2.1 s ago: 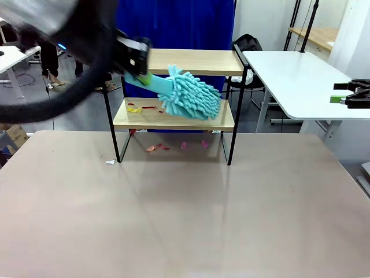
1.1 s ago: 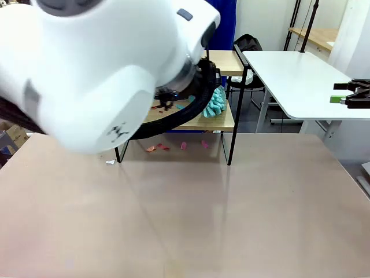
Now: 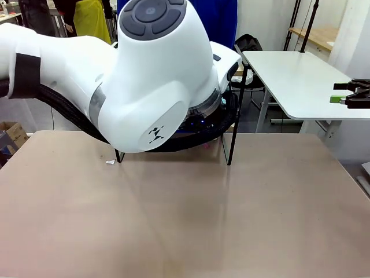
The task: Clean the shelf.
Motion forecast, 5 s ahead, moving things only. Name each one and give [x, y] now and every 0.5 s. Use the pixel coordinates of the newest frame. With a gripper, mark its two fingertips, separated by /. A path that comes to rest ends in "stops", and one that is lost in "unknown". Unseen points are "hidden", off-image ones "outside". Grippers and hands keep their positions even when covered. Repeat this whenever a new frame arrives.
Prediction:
turquoise microfiber duster: [216, 111] [213, 113] [194, 113] [155, 111] [116, 107] [119, 107] [153, 101] [148, 120] [119, 163] [71, 189] [69, 185]
robot's left gripper: [219, 130]/[215, 131] [216, 138]/[211, 139] [196, 134]/[191, 135] [148, 138]/[143, 138] [104, 130]/[99, 130] [111, 124]/[106, 124] [130, 112]/[125, 112] [99, 124]/[95, 124] [39, 154]/[38, 151] outside outside

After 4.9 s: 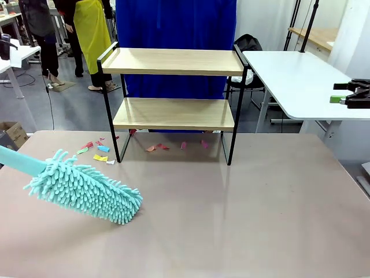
turquoise microfiber duster: [69, 185] [69, 186] [69, 186] [69, 186] [69, 186] [69, 186] [71, 186] [86, 182] [123, 165] [158, 163] [166, 171]
robot's left gripper: outside outside outside outside outside outside outside [7, 158]/[6, 155] [68, 152]/[64, 151] [125, 166]/[120, 165] [127, 168]/[122, 167]

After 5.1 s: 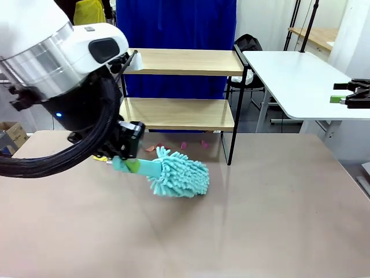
turquoise microfiber duster: [168, 173] [203, 156] [217, 150] [217, 149] hidden hidden hidden hidden hidden hidden hidden
robot's left gripper: [133, 167]/[127, 167] [186, 160]/[180, 162] [210, 165]/[204, 167] [213, 164]/[208, 165] [221, 163]/[216, 165] [227, 160]/[223, 161] [228, 166]/[223, 166] [229, 170]/[225, 171] [217, 175]/[213, 175] [195, 175]/[191, 175] [155, 174]/[150, 175]

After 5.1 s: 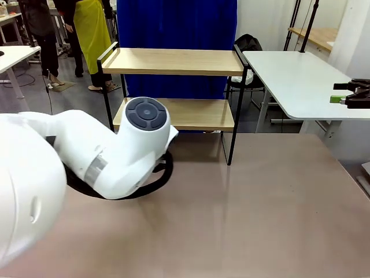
turquoise microfiber duster: hidden hidden [134, 149] [145, 145] [158, 142] [145, 142] [112, 140] [92, 133] [76, 128] stops
robot's left gripper: [147, 174]/[143, 174] [126, 170]/[121, 170] [131, 169]/[126, 170] [141, 158]/[136, 159] [145, 151]/[140, 152] [115, 146]/[111, 145] [48, 142]/[45, 141] outside outside stops

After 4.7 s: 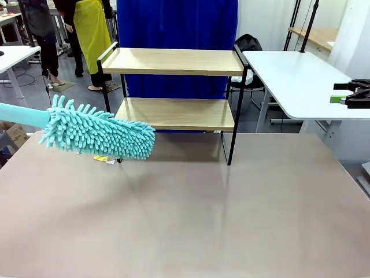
turquoise microfiber duster: [77, 128] [77, 129] [104, 138] [132, 145] [129, 147] [158, 129] [167, 125] stops
robot's left gripper: outside outside [11, 123]/[10, 121] [37, 134]/[38, 131] [37, 137]/[38, 133] [63, 118]/[64, 114] [75, 122]/[77, 119] [71, 122]/[72, 118] stops
robot's right gripper: [334, 88]/[331, 99] [333, 87]/[330, 98] [305, 75]/[315, 88] [284, 99]/[299, 109] [283, 101]/[298, 112] [276, 117]/[288, 128] [267, 118]/[278, 128] [261, 124]/[271, 137] [249, 126]/[258, 138] [232, 128]/[244, 142] [214, 136]/[223, 147]

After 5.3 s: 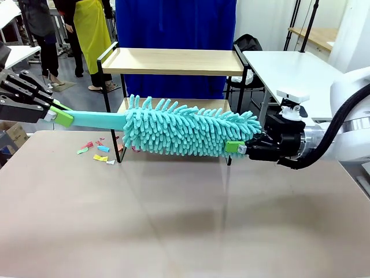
turquoise microfiber duster: [165, 127] [166, 127] [166, 128] [166, 129] [166, 130] [197, 56] [283, 7] [334, 27] [327, 63] [316, 91] [316, 91]
robot's left gripper: [71, 121]/[72, 117] [72, 121]/[73, 117] [63, 127]/[71, 107] [9, 90]/[25, 75] outside outside stops
robot's right gripper: [216, 137]/[220, 142] [219, 135]/[223, 139] [220, 136]/[223, 139] [219, 137]/[222, 141] [219, 138]/[222, 141] [247, 76]/[248, 80] [326, 7]/[323, 10] outside [347, 79]/[342, 79] [329, 99]/[325, 99] [330, 98]/[326, 98]

